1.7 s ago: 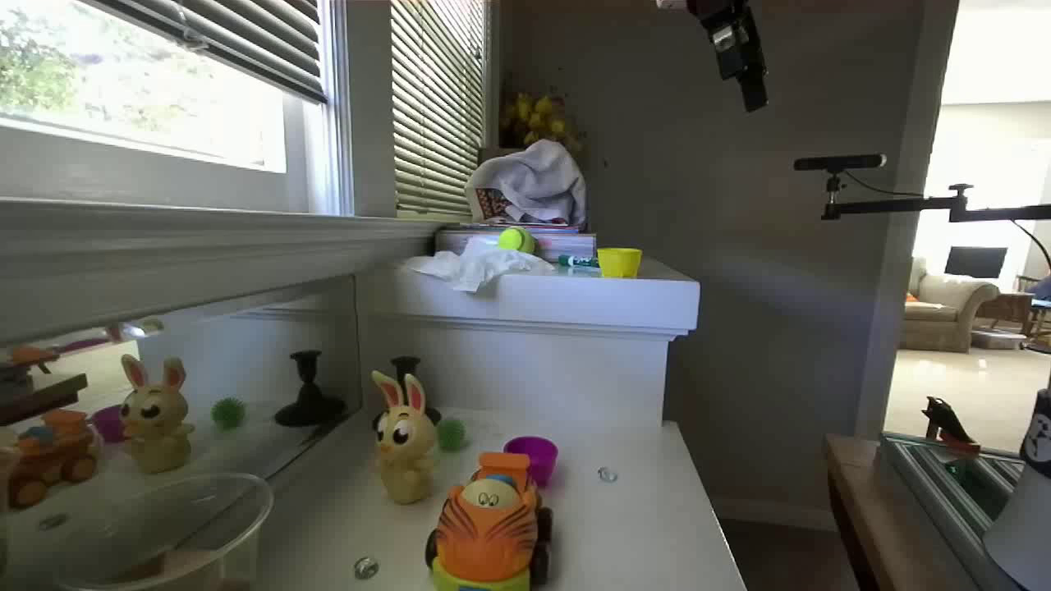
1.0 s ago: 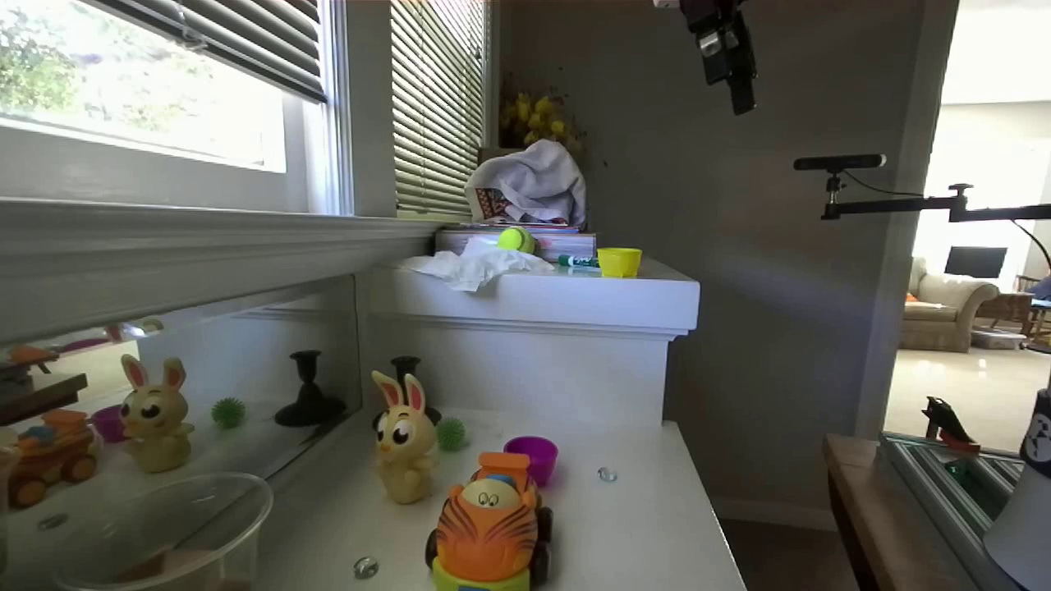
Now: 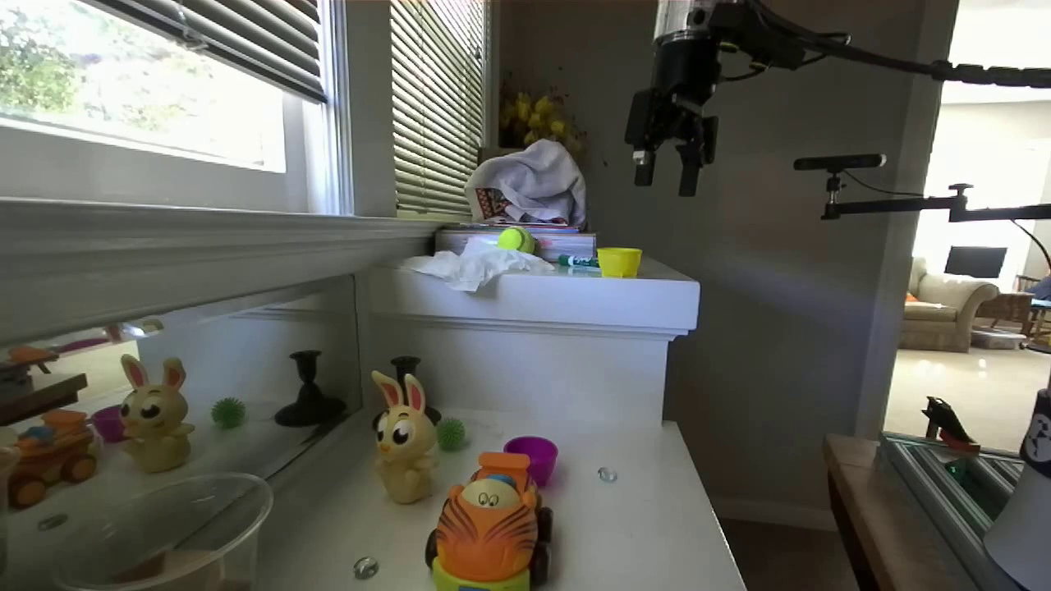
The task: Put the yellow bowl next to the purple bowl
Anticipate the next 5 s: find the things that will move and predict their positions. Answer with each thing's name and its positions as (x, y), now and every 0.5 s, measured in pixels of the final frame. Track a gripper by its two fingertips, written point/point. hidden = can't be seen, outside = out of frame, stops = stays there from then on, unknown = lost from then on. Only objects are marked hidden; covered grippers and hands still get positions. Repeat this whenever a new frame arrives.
yellow bowl: (619, 263) (619, 263) (619, 263) (619, 263) (619, 263) (619, 263) (617, 263) (602, 269) (584, 277) (570, 313) (569, 358)
gripper: (685, 197)/(644, 189) (678, 223)/(637, 217) (676, 231)/(635, 225) (660, 249)/(622, 246) (643, 253)/(608, 251) (637, 252)/(604, 250) (624, 259)/(602, 258) (603, 247)/(582, 245) (583, 260)/(563, 258) (574, 309)/(556, 314) (577, 354)/(549, 361)

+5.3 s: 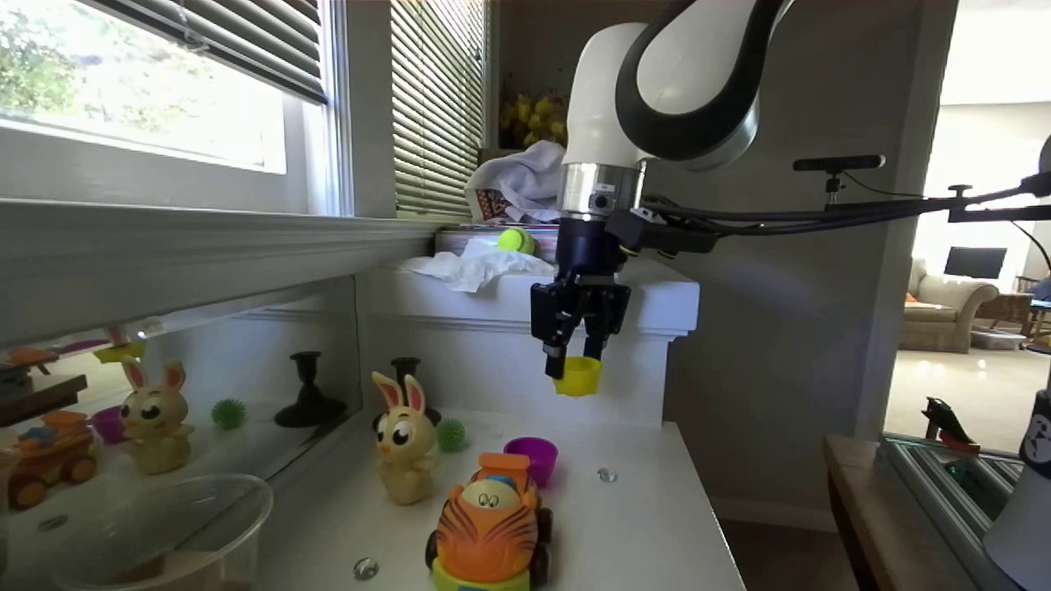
yellow bowl: (576, 376) (583, 393) (591, 406) (598, 411) (580, 413) (579, 423) (582, 419) (584, 417) (586, 428) (602, 459) (597, 473)
gripper: (587, 368)/(555, 375) (595, 387)/(559, 392) (605, 399)/(566, 404) (613, 401)/(575, 411) (595, 404)/(555, 412) (592, 416)/(552, 424) (594, 410)/(556, 418) (596, 409)/(558, 417) (598, 418)/(560, 427) (612, 444)/(574, 458) (607, 464)/(567, 479)

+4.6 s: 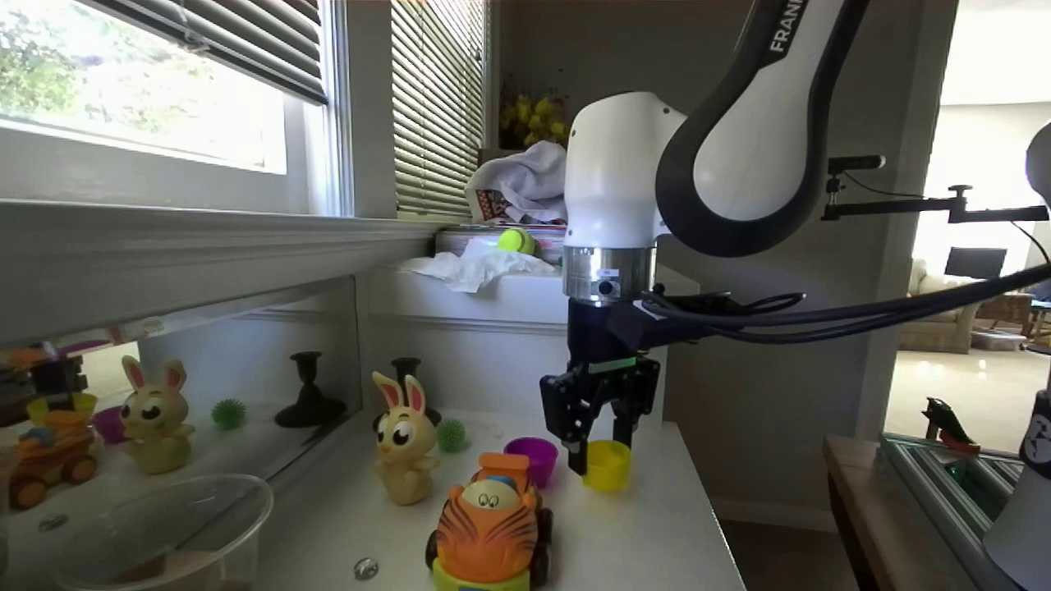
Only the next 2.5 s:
yellow bowl: (606, 466) (595, 475) (584, 483) stops
gripper: (617, 452)/(578, 467) (603, 465)/(564, 481) (594, 471)/(557, 487) (613, 470)/(558, 499) (632, 435)/(579, 464) (630, 351)/(587, 370)

